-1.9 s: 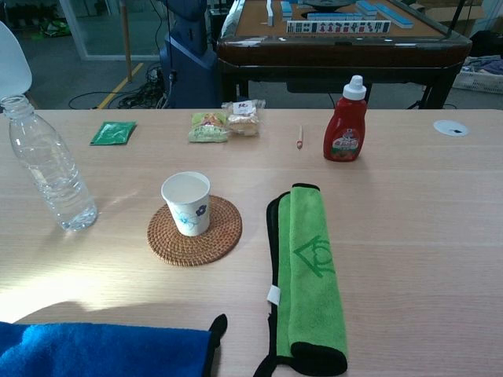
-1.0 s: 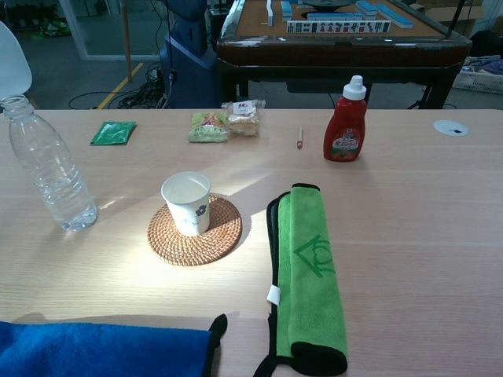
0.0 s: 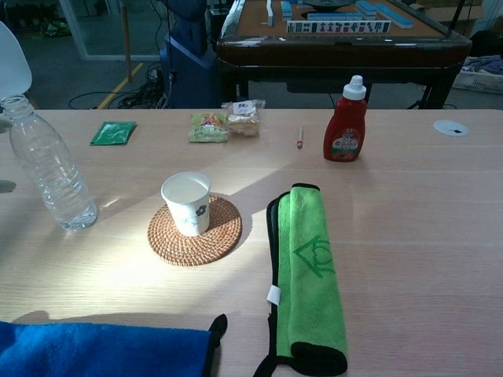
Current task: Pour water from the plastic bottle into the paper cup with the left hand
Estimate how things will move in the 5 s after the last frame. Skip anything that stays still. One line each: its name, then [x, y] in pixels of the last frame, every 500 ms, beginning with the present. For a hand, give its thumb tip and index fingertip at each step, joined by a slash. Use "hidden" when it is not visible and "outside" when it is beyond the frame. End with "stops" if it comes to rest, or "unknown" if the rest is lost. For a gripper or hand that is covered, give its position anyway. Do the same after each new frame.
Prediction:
clear plastic water bottle: [50, 164] [50, 164] [51, 164] [57, 163] [59, 163] [58, 166] [58, 160] [66, 150] [77, 159] [85, 166] [90, 169]
left robot hand: [14, 186]/[10, 125] [41, 188]/[39, 130] [59, 188]/[56, 135] [73, 188]/[66, 137] [79, 190]/[70, 143] [83, 192]/[75, 153] [87, 182]/[76, 151] [92, 178]/[84, 139] [90, 189]/[98, 143] [90, 195]/[108, 145] [91, 197]/[113, 145]

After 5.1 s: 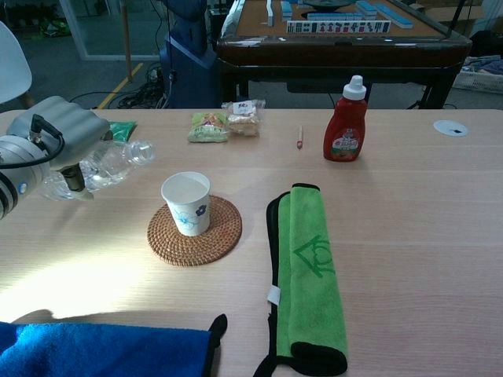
clear plastic water bottle: [91, 169] [91, 168] [94, 161] [88, 159] [93, 159] [95, 159] [95, 158] [94, 155] [93, 152] [89, 149] [88, 150]
left robot hand: [91, 197]/[113, 145] [84, 196]/[113, 144] [84, 189]/[115, 141] [75, 185]/[109, 140] [79, 185]/[116, 140] [81, 184]/[120, 140] [80, 183]/[122, 141] [79, 181]/[122, 141] [78, 178]/[120, 138] [74, 174]/[117, 135] [73, 175]/[117, 137]

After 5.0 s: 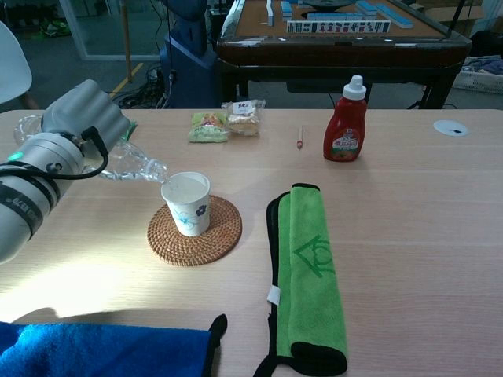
clear plastic water bottle: [88, 150] [91, 159] [94, 174] [90, 164] [78, 153] [67, 154] [59, 158] [54, 161] stops
left robot hand: [73, 175]/[117, 137] [78, 185]/[117, 142] [88, 202]/[113, 149] [96, 192]/[104, 141] [98, 182]/[92, 136] [93, 179]/[82, 139] [87, 183]/[74, 146] [80, 187]/[68, 147] [72, 193]/[60, 145] [50, 203]/[41, 146] [5, 210]/[9, 142]

